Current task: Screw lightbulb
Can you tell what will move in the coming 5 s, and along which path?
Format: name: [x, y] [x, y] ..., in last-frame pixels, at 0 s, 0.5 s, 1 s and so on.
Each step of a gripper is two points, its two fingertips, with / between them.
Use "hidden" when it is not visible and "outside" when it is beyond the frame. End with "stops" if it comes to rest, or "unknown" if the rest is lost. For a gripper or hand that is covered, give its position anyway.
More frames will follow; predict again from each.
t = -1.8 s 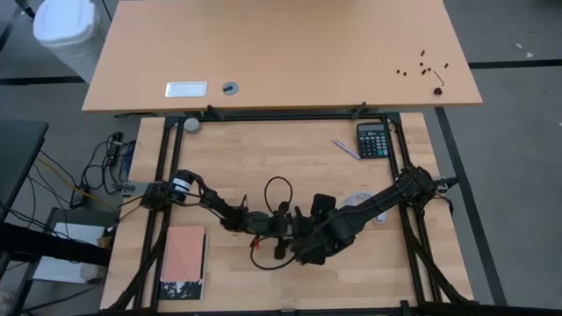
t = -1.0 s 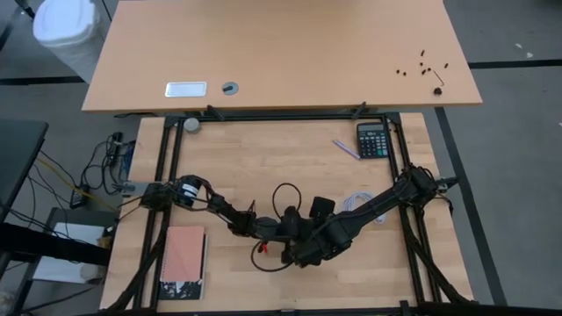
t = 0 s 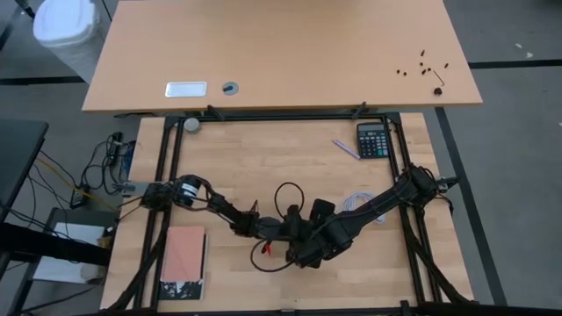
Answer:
coiled white cord with switch: [364, 205] [357, 205] [337, 199] stops
robot's left gripper: [316, 230]/[316, 241] [298, 215]/[298, 226] [282, 199]/[284, 209] [280, 196]/[282, 205] [281, 199]/[282, 209] [284, 207]/[285, 217] stops
robot's right gripper: [306, 239]/[310, 222] [297, 232]/[301, 214] [279, 210]/[281, 192] [275, 198]/[275, 182] [280, 206]/[275, 191] [282, 210]/[274, 195] [280, 217]/[271, 202] [281, 215]/[274, 200] [283, 219]/[280, 204] [283, 218]/[283, 203] [278, 213]/[285, 200]

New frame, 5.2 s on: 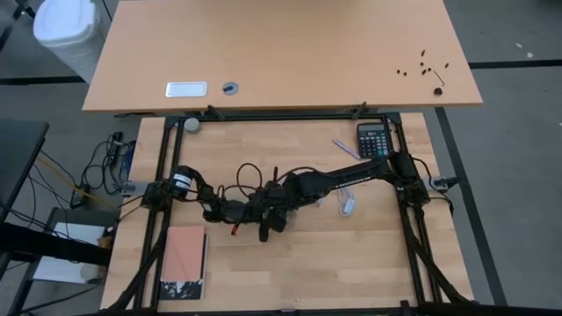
robot's right gripper: [273, 214]/[280, 199] [283, 216]/[290, 199] [290, 214]/[294, 195] [290, 204]/[290, 186] [285, 207]/[282, 185] [277, 207]/[275, 186] [277, 213]/[275, 192] [278, 211]/[277, 196] [283, 216]/[279, 200] stops

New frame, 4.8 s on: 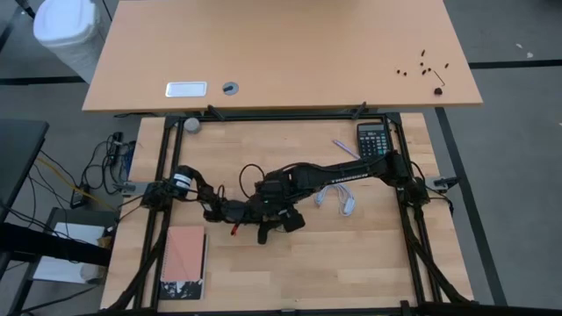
robot's right gripper: [281, 215]/[275, 199] [284, 219]/[276, 205] [284, 220]/[276, 206] [285, 223]/[277, 209] [282, 224]/[278, 208] [281, 222]/[282, 207] [275, 218]/[281, 204] [278, 221]/[287, 207] [284, 226]/[292, 209] [285, 216]/[293, 197] [290, 240]/[298, 220]

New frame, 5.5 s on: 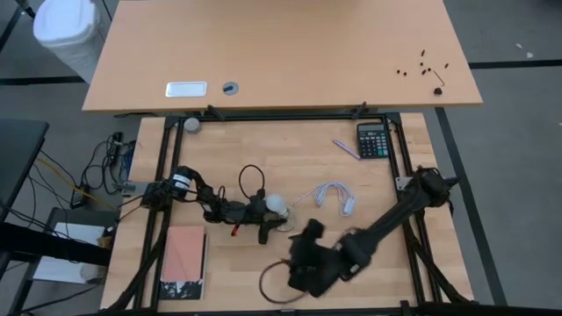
white light bulb: [277, 205] [277, 204] [276, 205] [276, 204] [276, 203] [277, 202] [278, 202] [279, 201] [283, 200] [284, 204] [287, 215]
round lamp socket base: [284, 220] [284, 220] [284, 220] [284, 220] [284, 220] [284, 220] [284, 220] [284, 220] [285, 220] [291, 227] [296, 236]
coiled white cord with switch: [335, 197] [335, 197] [335, 197] [335, 197] [335, 197] [335, 197] [335, 197] [335, 197] [336, 197] [342, 199] [348, 202]
robot's left gripper: [285, 212]/[286, 222] [285, 212]/[286, 222] [285, 211]/[286, 221] [285, 211]/[286, 221] [285, 211]/[286, 221] [286, 212]/[287, 222] [286, 212]/[287, 222] [286, 212]/[287, 222] [286, 210]/[288, 220] [296, 215]/[296, 226] [301, 227]/[297, 237]
robot's right gripper: [282, 259]/[289, 239] [283, 264]/[281, 241] [305, 223]/[304, 204] [291, 214]/[292, 196] [281, 213]/[283, 193] [273, 215]/[274, 195] [269, 211]/[270, 196] [270, 210]/[271, 195] [274, 206]/[276, 190] [273, 210]/[274, 193] [280, 226]/[276, 209]

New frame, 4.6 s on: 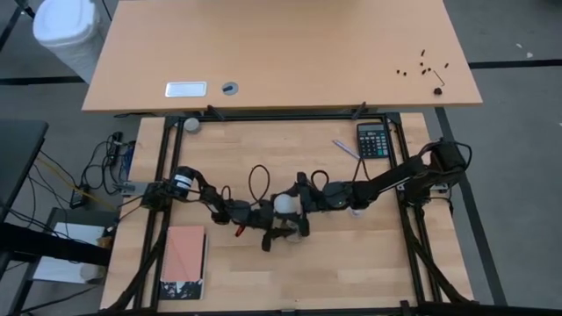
white light bulb: [284, 205] [287, 217] [290, 216] [292, 215] [294, 212] [294, 204] [290, 203] [290, 201] [294, 199] [298, 196] [299, 200]
round lamp socket base: [292, 229] [297, 238] [298, 236] [299, 235] [300, 232] [301, 224] [303, 218] [302, 216] [296, 212] [292, 209] [291, 209]
robot's left gripper: [297, 220]/[296, 231] [302, 229]/[297, 239] [302, 230]/[296, 240] [302, 226]/[297, 237] [304, 220]/[300, 231] [307, 203]/[305, 214] [307, 202]/[306, 213] [307, 205]/[307, 216] [303, 201]/[304, 212] [293, 199]/[295, 210] [290, 196]/[292, 207]
robot's right gripper: [275, 213]/[275, 196] [280, 227]/[276, 210] [282, 231]/[277, 214] [286, 230]/[280, 213] [287, 225]/[284, 206] [288, 213]/[291, 195] [291, 213]/[294, 196] [291, 209]/[294, 195] [294, 207]/[297, 195] [297, 202]/[301, 191] [301, 210]/[304, 199]

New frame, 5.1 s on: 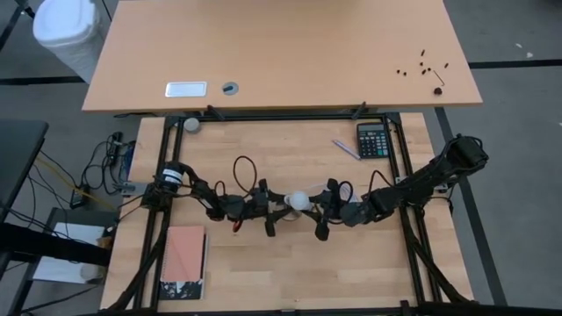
round lamp socket base: [291, 209] [291, 211] [291, 217] [291, 217] [290, 217] [290, 217] [289, 219] [288, 222] stops
robot's left gripper: [292, 198]/[294, 208] [293, 201]/[294, 212] [293, 206]/[294, 218] [293, 205]/[294, 217] [293, 206]/[294, 217] [292, 206]/[293, 217] [293, 211]/[293, 222] [293, 212]/[292, 223] [293, 214]/[292, 226] stops
robot's right gripper: [300, 210]/[304, 199] [301, 211]/[303, 201] [293, 206]/[295, 196] [287, 212]/[288, 201] [287, 214]/[288, 203] [291, 216]/[292, 200] [303, 221]/[304, 203] [307, 222]/[307, 204] [301, 224]/[300, 206] [299, 221]/[296, 203] [306, 221]/[304, 203]

